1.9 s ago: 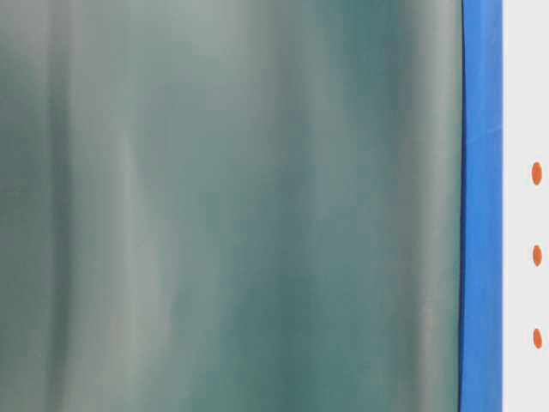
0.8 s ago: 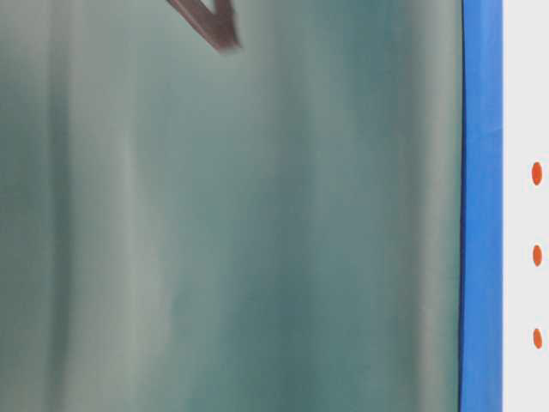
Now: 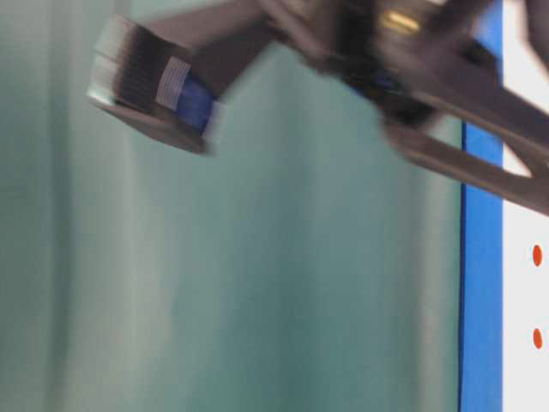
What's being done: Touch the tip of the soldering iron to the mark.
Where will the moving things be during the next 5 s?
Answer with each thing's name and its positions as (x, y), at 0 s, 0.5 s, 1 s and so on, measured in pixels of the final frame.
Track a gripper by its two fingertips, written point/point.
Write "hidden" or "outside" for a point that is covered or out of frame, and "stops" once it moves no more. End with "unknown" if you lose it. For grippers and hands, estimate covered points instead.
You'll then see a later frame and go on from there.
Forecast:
red soldering iron: hidden hidden hidden hidden hidden hidden (409, 205) (394, 207) (372, 192) (377, 182) (387, 166)
black robot gripper: (547, 176)/(547, 215) outside outside outside outside outside (447, 141)/(435, 161) (419, 165)/(411, 177) (391, 162)/(384, 171) (395, 151)/(389, 161) (404, 134)/(397, 144)

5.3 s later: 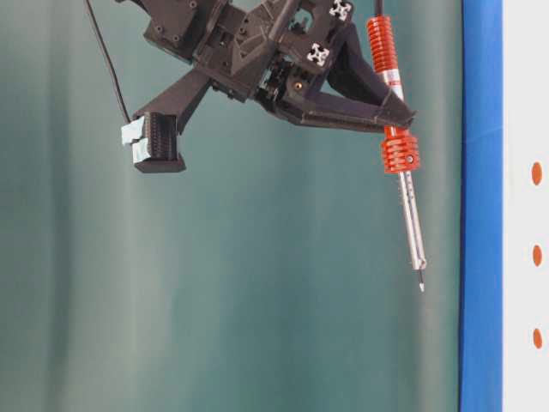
red soldering iron: (399, 148) (399, 148) (426, 161) (453, 174) (476, 184) (496, 193) (507, 198) (505, 199) (496, 202) (383, 208) (385, 170)
black robot gripper: (414, 114)/(407, 125) (414, 114)/(407, 125) (441, 127)/(433, 138) (467, 141)/(460, 152) (490, 151)/(483, 162) (511, 159)/(503, 170) (522, 164)/(516, 175) (520, 165)/(514, 176) (512, 169)/(505, 180) (398, 178)/(391, 187) (399, 137)/(392, 147)

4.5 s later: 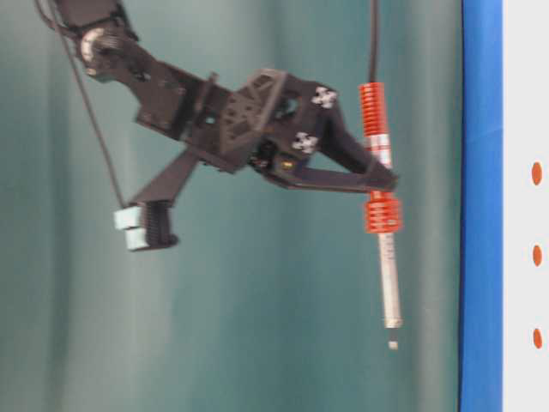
red soldering iron: (383, 209) (384, 171) (386, 135) (386, 108) (387, 107) (427, 114) (467, 121) (491, 123) (496, 123) stops
black robot gripper: (398, 179)/(391, 188) (399, 138)/(392, 148) (399, 99)/(392, 110) (399, 71)/(393, 82) (400, 70)/(394, 82) (440, 77)/(434, 89) (480, 84)/(474, 97) (504, 86)/(497, 99) (509, 85)/(503, 98) stops

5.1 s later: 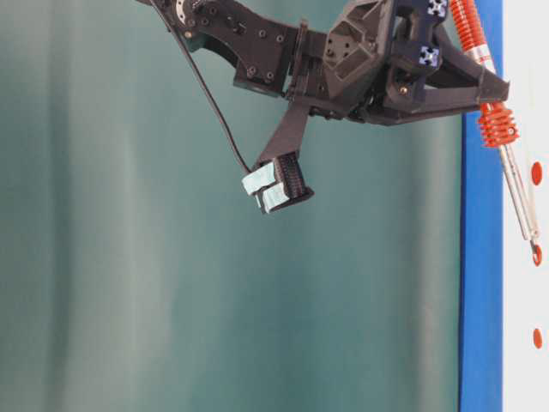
red soldering iron: (496, 123) (390, 134) (351, 131) (354, 83) (354, 48) (353, 38) (365, 37) (415, 40) (475, 42) (498, 39) (501, 40)
black robot gripper: (509, 85)/(503, 98) (404, 99)/(396, 111) (365, 95)/(358, 107) (367, 45)/(360, 58) (367, 9)/(360, 21) (365, 0)/(359, 9) (376, 0)/(370, 9) (424, 1)/(418, 11) (486, 2)/(480, 14) (510, 0)/(504, 11) (513, 0)/(507, 12)

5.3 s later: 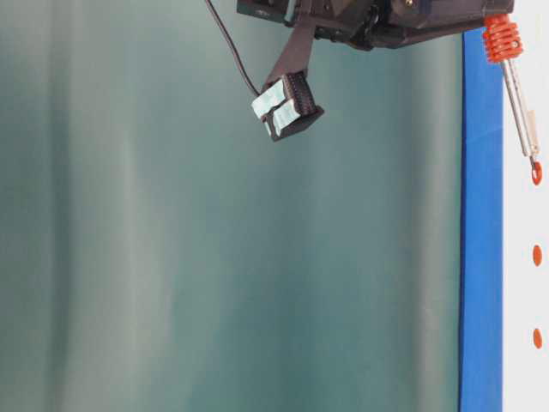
red soldering iron: (502, 40) (500, 37) (482, 30) (440, 21) (399, 11) (408, 45) (451, 110) (484, 207) hidden hidden hidden
black robot gripper: (514, 0)/(508, 12) (512, 0)/(506, 8) (511, 0)/(505, 6) outside outside outside outside (528, 135)/(514, 150) outside outside outside

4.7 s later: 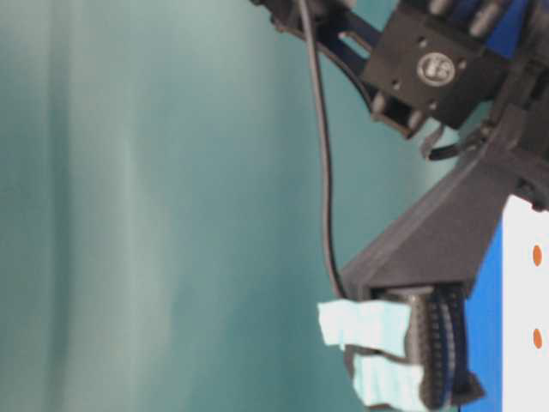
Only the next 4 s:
black robot gripper: outside outside outside outside (537, 170)/(476, 182) (469, 199)/(448, 201) (385, 172)/(370, 172) outside outside

